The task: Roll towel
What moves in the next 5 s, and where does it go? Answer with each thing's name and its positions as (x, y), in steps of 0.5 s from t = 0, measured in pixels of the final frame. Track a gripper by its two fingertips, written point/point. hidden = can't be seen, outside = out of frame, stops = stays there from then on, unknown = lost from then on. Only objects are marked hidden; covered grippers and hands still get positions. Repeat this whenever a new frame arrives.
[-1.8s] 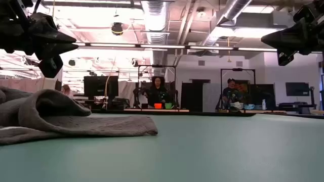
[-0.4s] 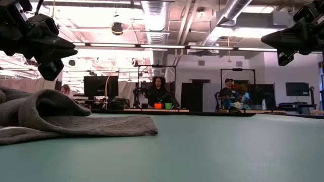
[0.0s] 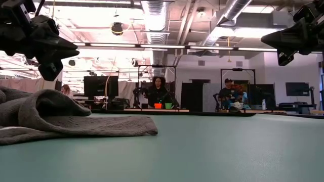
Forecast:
robot's left gripper: (79, 48)/(78, 44) (86, 35)/(85, 31) outside outside outside outside outside outside outside outside outside
robot's right gripper: (261, 39)/(260, 40) (260, 36)/(259, 38) (261, 13)/(260, 16) outside outside outside (24, 19)/(60, 52) (3, 74)/(47, 98) (28, 74)/(58, 91) (22, 74)/(56, 93) (31, 73)/(62, 90)

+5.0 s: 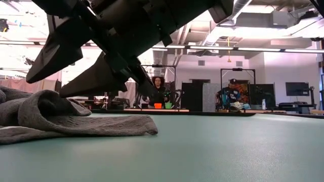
gray towel: (53, 117) (53, 118) (53, 118) (53, 119) (129, 103) (180, 90) (188, 86) (189, 85) (189, 85) (180, 78) (167, 67)
robot's left gripper: outside outside outside outside outside outside outside (147, 52)/(145, 46) (147, 84)/(145, 79) (137, 66)/(137, 66) outside
robot's right gripper: (31, 73)/(62, 90) (26, 72)/(58, 90) (7, 103)/(43, 119) (38, 89)/(40, 90) outside outside outside outside outside outside outside

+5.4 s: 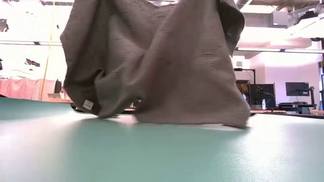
gray towel: (156, 59) (155, 55) (158, 54) (165, 66) (151, 93) (134, 91) (122, 88) (113, 91) (104, 94) (104, 94) (113, 89)
robot's left gripper: outside outside outside outside (97, 21)/(97, 21) (86, 26)/(86, 26) (87, 31)/(87, 31) (85, 18)/(85, 18) (85, 19)/(85, 19) (83, 20)/(83, 20) (81, 21)/(81, 21)
robot's right gripper: outside outside outside outside (180, 52)/(181, 50) (172, 19)/(177, 19) (173, 29)/(179, 30) outside/(168, 11) (120, 22)/(131, 43) (106, 113)/(135, 113) (127, 106)/(129, 107)

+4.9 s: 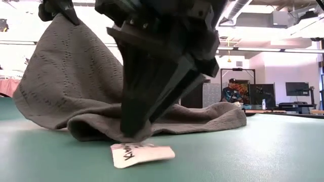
gray towel: (104, 94) (149, 72) (156, 56) (91, 66) (134, 55) (147, 55) (151, 55) (148, 56) (151, 55) (163, 52) (159, 55)
robot's left gripper: (81, 21)/(81, 21) (70, 7)/(70, 7) outside outside outside outside outside outside outside outside outside
robot's right gripper: (123, 127)/(132, 126) outside outside outside outside outside outside outside outside outside outside

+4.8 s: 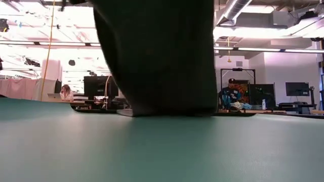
gray towel: (159, 53) (159, 57) (152, 64) (144, 73) (137, 84) (145, 74) (155, 53) (160, 47) (167, 53) (163, 59) (157, 62)
robot's left gripper: outside outside outside (75, 15)/(75, 15) (88, 39)/(88, 39) outside outside outside outside (38, 38)/(38, 38) outside
robot's right gripper: outside outside outside outside (195, 42)/(195, 42) outside outside outside outside outside outside

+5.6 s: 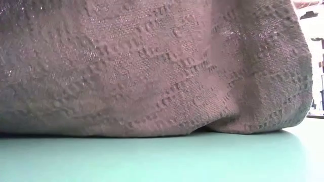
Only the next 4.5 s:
gray towel: (149, 66) (150, 73) (151, 80) (147, 97) (144, 97) (144, 97) (144, 97) (142, 96) (130, 93) (129, 90)
robot's left gripper: outside outside outside outside outside outside (36, 85)/(4, 97) (21, 110)/(8, 116) (53, 32)/(53, 32) (45, 63)/(45, 63)
robot's right gripper: outside outside (182, 4)/(183, 4) (179, 32)/(179, 32) (180, 37)/(180, 37) (180, 37)/(180, 37) (180, 37)/(180, 37) (180, 37)/(180, 37) (179, 36)/(180, 36) (187, 15)/(187, 15)

